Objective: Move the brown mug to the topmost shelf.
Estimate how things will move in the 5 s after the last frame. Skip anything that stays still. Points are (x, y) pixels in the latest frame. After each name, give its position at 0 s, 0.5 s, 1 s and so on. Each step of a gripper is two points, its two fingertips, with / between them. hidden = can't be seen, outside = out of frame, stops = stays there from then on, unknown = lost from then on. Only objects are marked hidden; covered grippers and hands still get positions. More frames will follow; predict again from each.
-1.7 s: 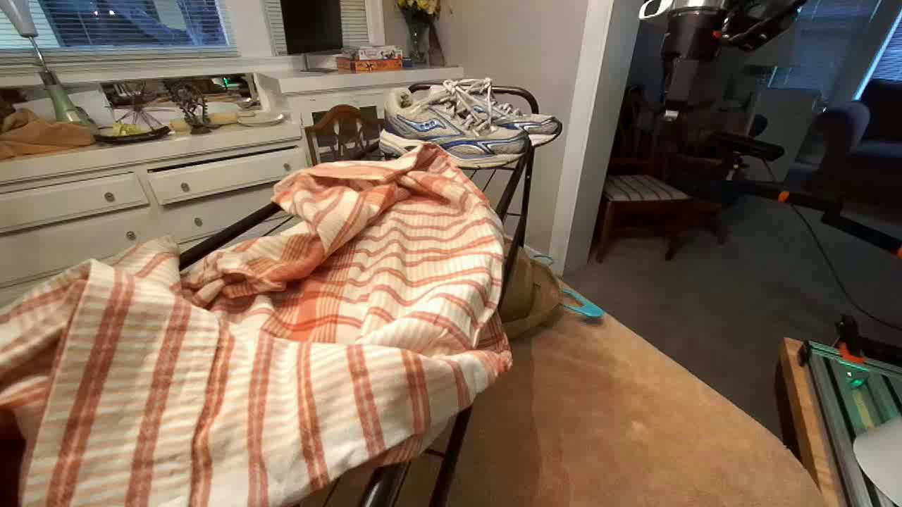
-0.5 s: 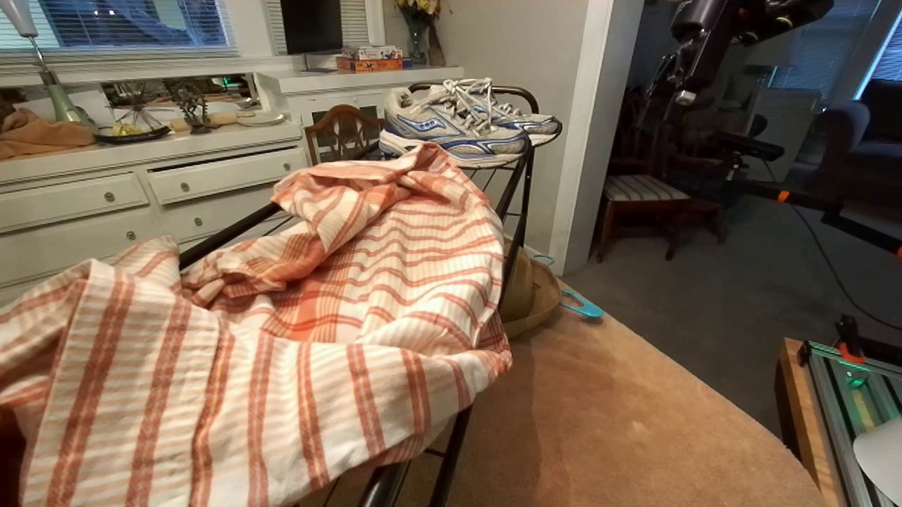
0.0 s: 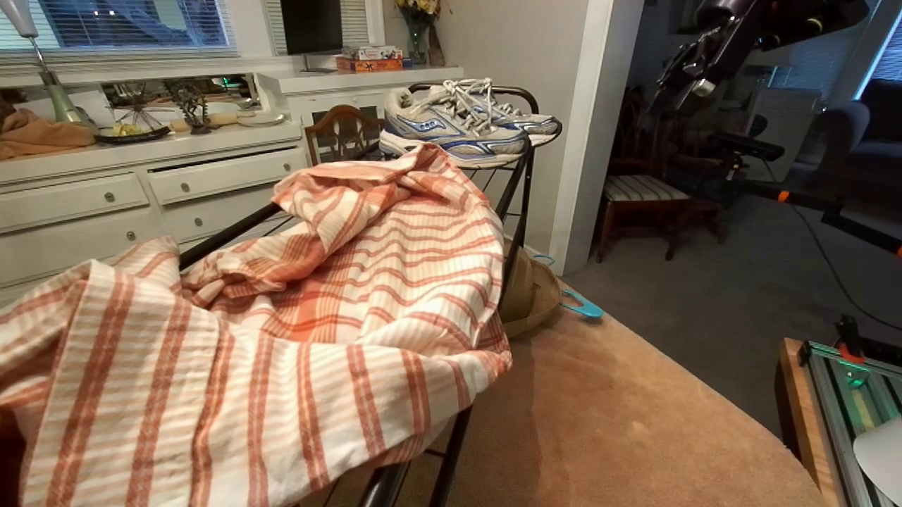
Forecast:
gripper: (652, 119)/(681, 118) (658, 121)/(691, 119) (660, 167)/(710, 172) (651, 212)/(703, 229) (601, 217)/(647, 247) (577, 275)/(620, 320) (569, 305)/(610, 357) (560, 314)/(596, 370) (532, 333)/(549, 395) (502, 332)/(511, 396) (480, 327)/(484, 392)

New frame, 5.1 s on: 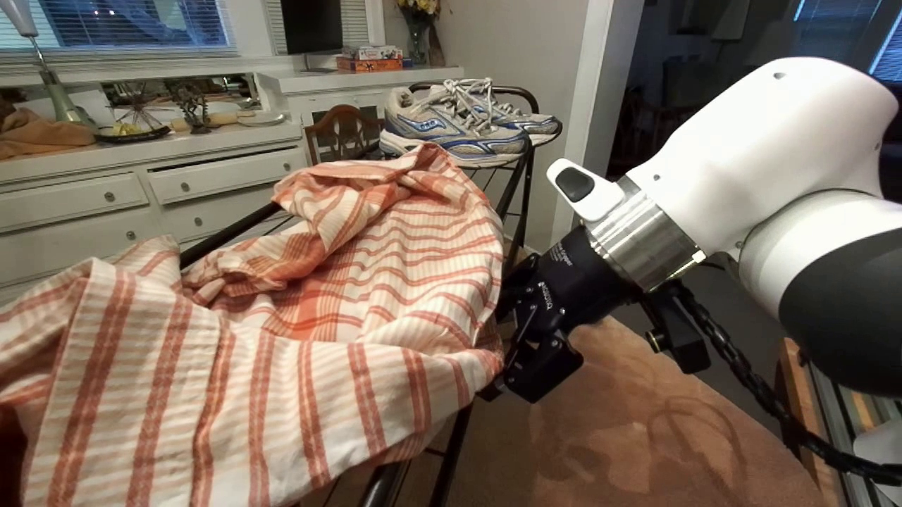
brown mug: hidden hidden hidden hidden hidden hidden hidden (489, 402) (551, 383) (582, 327) (542, 223)
gripper: (478, 330)/(480, 394) (477, 328)/(475, 386) (466, 331)/(462, 377) (457, 346)/(453, 376) (455, 355)/(453, 365) (454, 367)/(454, 378) (501, 395)/(503, 408) (521, 391)/(527, 404) (585, 390)/(596, 402) (626, 322)/(640, 331) (581, 225)/(592, 229)

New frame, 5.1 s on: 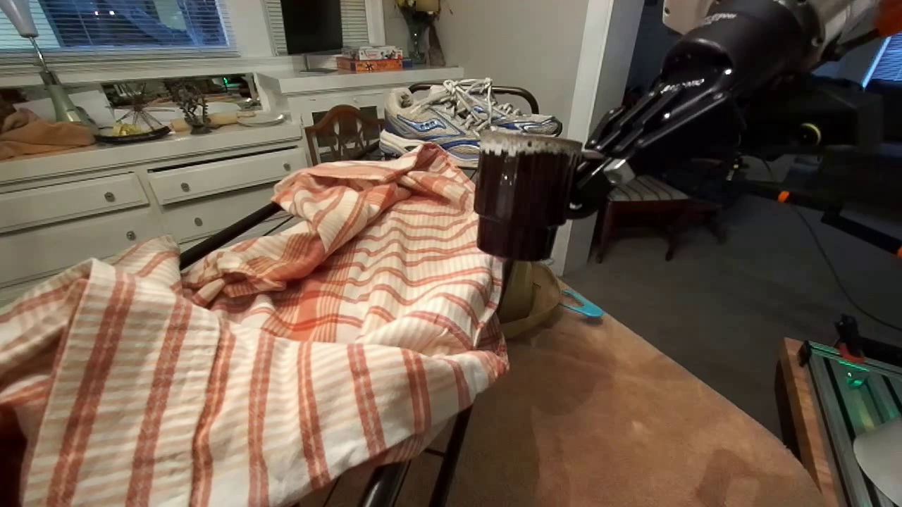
brown mug: (527, 194) (489, 134) (463, 147) (434, 158) (414, 161) (394, 168) (389, 172) (385, 177) (381, 184) (381, 199) (382, 212)
gripper: (570, 201)/(579, 205) (530, 137)/(534, 140) (508, 145)/(510, 150) (479, 160)/(480, 166) (459, 166)/(459, 171) (440, 174)/(438, 179) (422, 174)/(419, 179) (433, 182)/(431, 188) (429, 190)/(428, 197) (428, 202)/(427, 209) (431, 217)/(430, 225)

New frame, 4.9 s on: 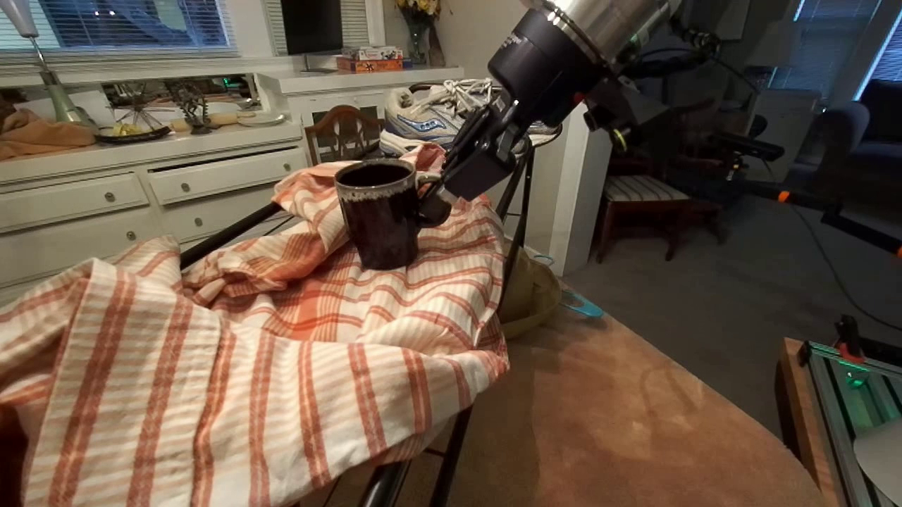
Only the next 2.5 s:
gripper: (430, 215)/(429, 223) (429, 220)/(429, 228) (433, 194)/(436, 224) (460, 169)/(476, 209) (529, 141)/(560, 181) (561, 131)/(588, 153)

